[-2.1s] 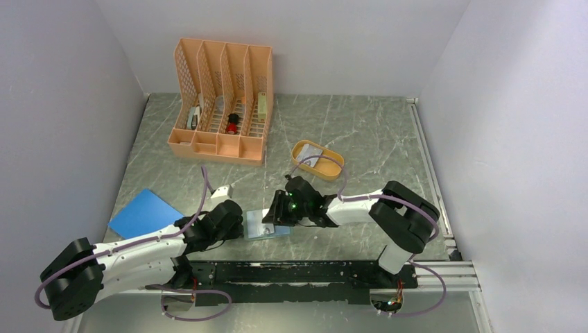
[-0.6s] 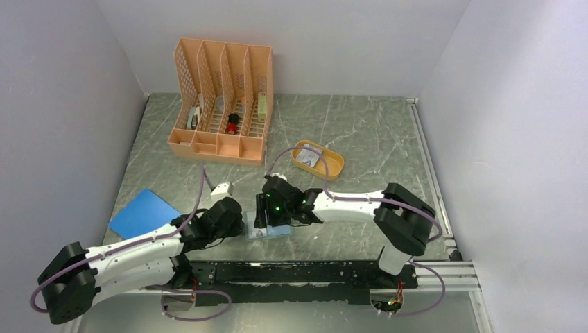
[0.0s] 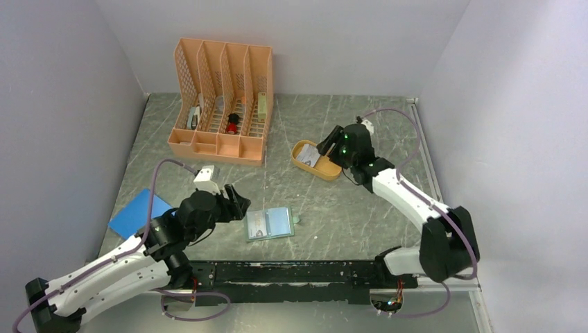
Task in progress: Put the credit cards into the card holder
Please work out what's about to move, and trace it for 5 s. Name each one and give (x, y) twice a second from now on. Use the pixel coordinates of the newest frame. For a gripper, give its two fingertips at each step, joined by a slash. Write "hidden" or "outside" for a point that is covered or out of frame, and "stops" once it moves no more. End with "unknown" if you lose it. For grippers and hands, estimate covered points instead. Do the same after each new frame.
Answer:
silver credit card: (310, 155) (310, 155) (310, 155) (310, 155) (310, 155) (309, 155) (309, 154) (309, 150) (307, 145) (301, 181) (300, 200)
robot's left gripper: (232, 201)/(249, 200) (235, 202)/(253, 203) (237, 205)/(254, 205) (238, 206)/(255, 207) (238, 207)/(255, 207) (239, 208)/(256, 208) (240, 208)/(256, 208) (240, 207)/(256, 208) (239, 206)/(255, 206) (253, 208)/(271, 213) (264, 208)/(282, 213)
robot's right gripper: (317, 146)/(331, 154) (311, 143)/(323, 152) (310, 149)/(322, 158) (311, 154)/(317, 159) (315, 156)/(320, 160) (317, 154)/(318, 155) (317, 154)/(317, 154) (316, 138)/(316, 138) (309, 138)/(309, 138) (300, 178)/(300, 178) (302, 204)/(302, 204)

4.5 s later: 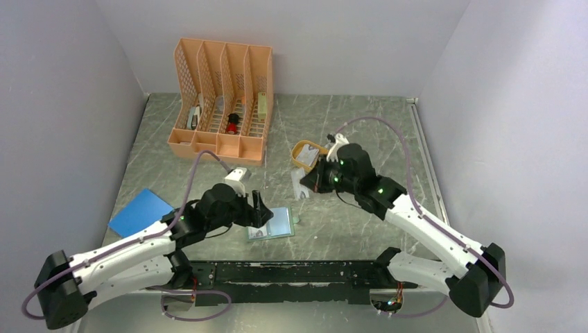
silver credit card: (300, 184) (300, 201) (298, 213) (297, 220) (297, 225) (295, 227) (291, 228) (286, 228) (280, 229) (277, 228) (275, 227)
robot's left gripper: (254, 209)/(272, 213) (265, 208)/(283, 213) (260, 209)/(279, 212) (257, 214)/(275, 215) (254, 214)/(272, 215) (256, 215)/(273, 216) (258, 219)/(274, 221) (257, 216)/(273, 218) (253, 214)/(268, 215) (248, 213)/(259, 213) (240, 219)/(240, 219)
robot's right gripper: (301, 181)/(301, 181) (302, 203)/(302, 203) (294, 209)/(294, 209) (293, 219)/(294, 219) (295, 220)/(295, 220) (294, 223)/(294, 223) (289, 224)/(289, 224) (284, 223)/(284, 223) (276, 224)/(276, 224) stops

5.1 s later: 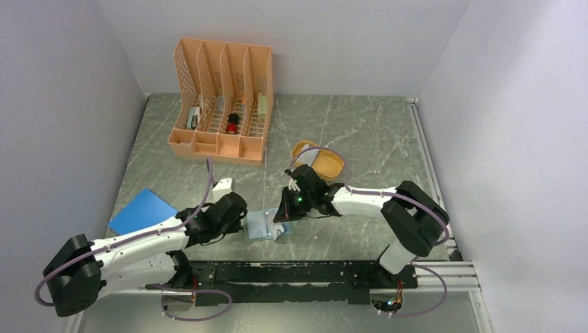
silver credit card: (275, 226) (272, 226) (268, 225) (265, 224) (262, 224) (261, 224) stops
robot's right gripper: (274, 220)/(275, 220) (272, 220)/(272, 220) (270, 218)/(271, 218) (269, 215)/(270, 215) (268, 217)/(268, 217) (265, 218)/(265, 218) (264, 221)/(269, 223) (260, 222)/(267, 223) (255, 225)/(263, 225) (254, 226)/(262, 226) (250, 223)/(268, 221)

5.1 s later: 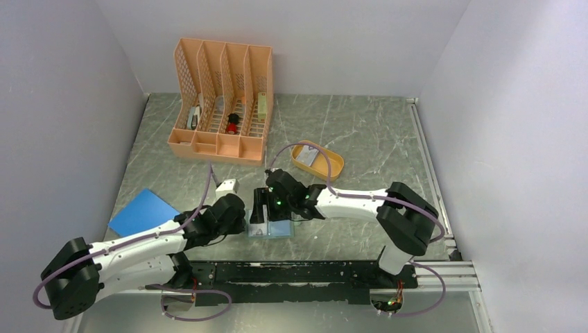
robot's left gripper: (243, 222)/(245, 222) (230, 204)/(249, 203) (236, 190)/(260, 195) stops
robot's right gripper: (251, 220)/(268, 218) (283, 165)/(304, 168) (318, 137)/(333, 147) (312, 135)/(326, 144) (310, 149)/(323, 157) (306, 153)/(318, 161) (308, 156)/(318, 161) (311, 157)/(317, 161) (310, 155)/(321, 163) (306, 154)/(316, 163) (309, 158)/(315, 163)

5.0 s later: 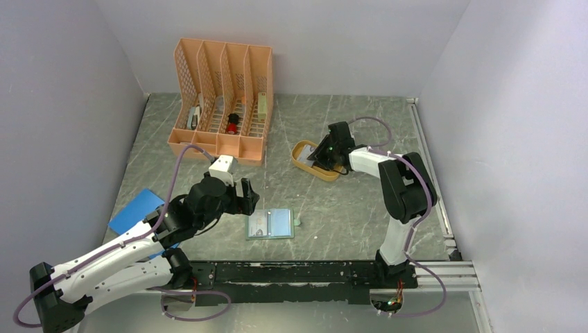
silver credit card: (309, 155) (310, 155) (310, 155) (310, 154) (309, 148) (306, 146) (294, 196) (303, 222) stops
robot's left gripper: (235, 191)/(258, 195) (235, 191)/(258, 196) (235, 191)/(258, 196) (235, 191)/(258, 196) (234, 190)/(257, 195) (232, 192)/(255, 196) (246, 203)/(267, 207) (262, 214)/(279, 217) (276, 218)/(292, 225) (276, 220)/(285, 224) (279, 221)/(280, 221)
robot's right gripper: (309, 158)/(315, 163) (313, 160)/(318, 164) (315, 160)/(317, 162) (316, 157)/(317, 157) (318, 143)/(318, 143) (312, 140)/(312, 140) (302, 205)/(302, 205) (306, 221)/(306, 221) (310, 220)/(310, 220) (310, 220)/(310, 220) (306, 223)/(306, 223)

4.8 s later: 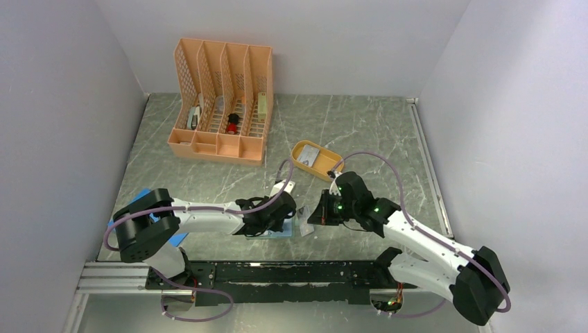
silver credit card: (306, 221) (300, 229) (305, 227) (305, 227) (301, 232) (299, 234) stops
robot's right gripper: (309, 221)/(309, 221) (304, 228)/(304, 228) (308, 227)/(308, 227) (308, 226)/(308, 226) (305, 232)/(305, 232) (302, 233)/(302, 233) (302, 233)/(302, 233) (302, 230)/(302, 230) (303, 232)/(303, 232) stops

